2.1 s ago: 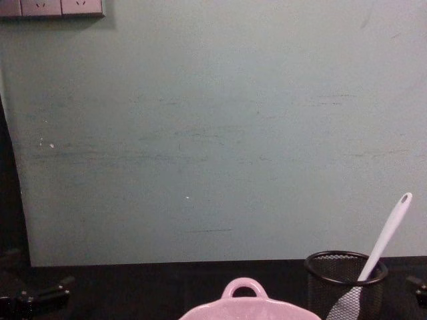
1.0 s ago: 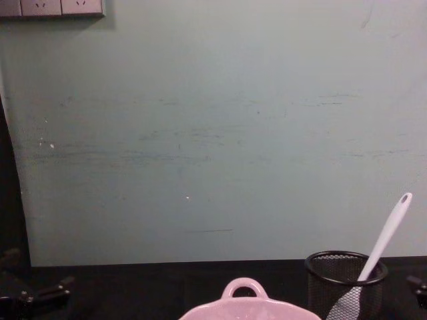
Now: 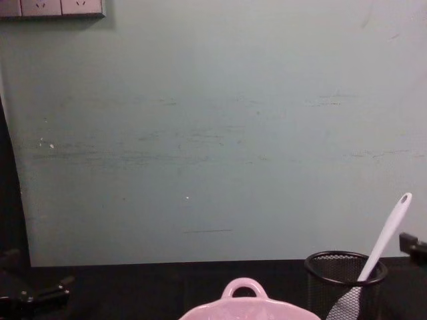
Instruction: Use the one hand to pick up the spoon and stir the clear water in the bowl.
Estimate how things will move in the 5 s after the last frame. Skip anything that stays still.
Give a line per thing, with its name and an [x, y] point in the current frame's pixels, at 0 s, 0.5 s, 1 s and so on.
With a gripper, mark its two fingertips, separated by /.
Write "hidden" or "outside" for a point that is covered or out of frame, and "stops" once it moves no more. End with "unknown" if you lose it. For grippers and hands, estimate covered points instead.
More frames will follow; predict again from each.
white spatula spoon: [367, 271] [367, 271] [367, 271] [367, 271] [367, 271] [367, 271] [367, 271] [366, 270] [372, 235] [359, 183] [307, 162]
robot's right gripper: [405, 241]/outside [396, 201]/outside [390, 198]/outside [382, 194]/[425, 220] [374, 195]/[417, 221] [377, 197]/[413, 218] [387, 202]/[404, 213] [395, 206]/[401, 210] [389, 167]/[396, 168] [370, 96]/[377, 95] [308, 55]/[314, 56]

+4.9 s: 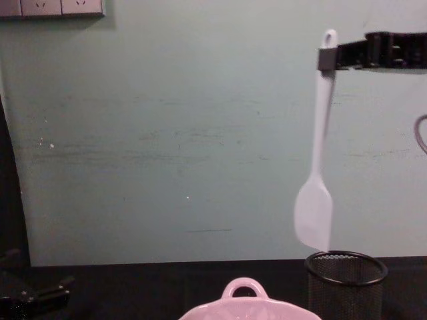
white spatula spoon: [318, 152] [266, 204] [262, 280] [225, 295] [211, 275] [250, 272] [244, 289] [204, 299] [202, 280] [245, 268] [273, 283]
robot's right gripper: [321, 59]/[328, 59] [264, 110]/[271, 110] [255, 188]/[261, 186] [215, 212]/[222, 209] [202, 194]/[209, 192] [245, 194]/[251, 192] [235, 208]/[243, 205] [190, 216]/[197, 214] [189, 201]/[196, 200] [239, 194]/[246, 192] [263, 202]/[270, 200]

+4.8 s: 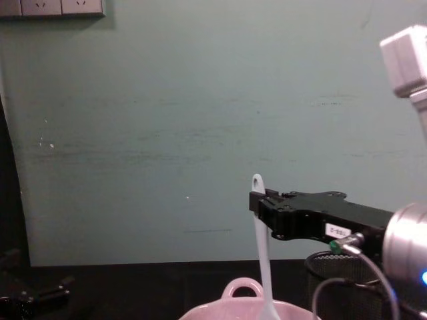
white spatula spoon: [266, 273] [284, 299] [280, 289] [271, 293] [248, 311] [218, 293] [261, 271] [268, 282] [238, 296] [227, 284] [253, 274]
robot's right gripper: [256, 199]/[263, 197] [276, 214]/[283, 212] [279, 219]/[286, 215] [286, 196]/[293, 193] [245, 222]/[253, 218] [216, 205]/[224, 203] [260, 194]/[268, 192] [276, 210]/[283, 207] [233, 212]/[241, 210] [220, 208]/[228, 206] [256, 202]/[264, 200]

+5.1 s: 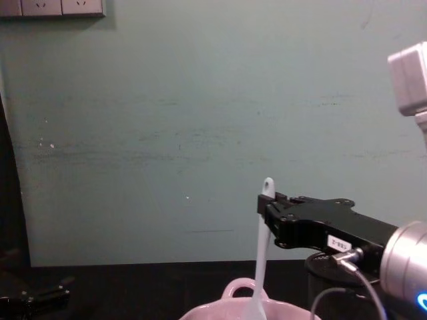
white spatula spoon: [260, 272] [242, 286] [224, 299] [227, 300] [259, 281] [275, 284] [248, 295] [224, 285] [245, 273] [251, 268] [236, 267]
robot's right gripper: [264, 202]/[271, 200] [276, 211]/[283, 209] [241, 217]/[249, 214] [208, 217]/[216, 215] [243, 206]/[250, 203] [276, 202]/[283, 199] [243, 213]/[251, 210] [206, 209]/[214, 206] [237, 197]/[244, 195] [264, 199]/[271, 197] [232, 214]/[240, 212]

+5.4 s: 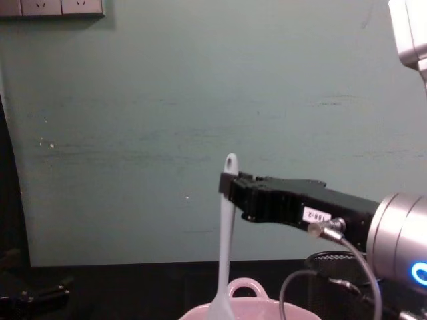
white spatula spoon: [223, 265] [278, 217] [333, 169] [375, 171] [362, 195] [359, 228] [355, 255] [354, 261] [354, 262] [359, 266] [363, 269]
robot's right gripper: [226, 181]/[234, 180] [281, 126]/[289, 126] [358, 82]/[365, 84] [404, 93]/[411, 95] [392, 122]/[399, 125] [381, 161]/[388, 164] [382, 185]/[389, 188] [380, 192]/[387, 195] [379, 191]/[387, 194] [366, 184]/[396, 198] [356, 180]/[407, 203]

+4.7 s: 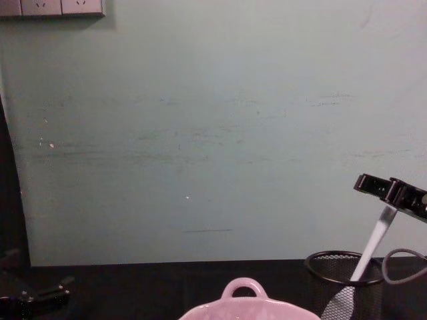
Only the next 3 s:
white spatula spoon: [361, 268] [364, 270] [365, 270] [371, 272] stops
robot's right gripper: [361, 183]/[400, 200] [356, 180]/[407, 203] [360, 176]/[413, 198] [392, 185]/outside outside outside outside

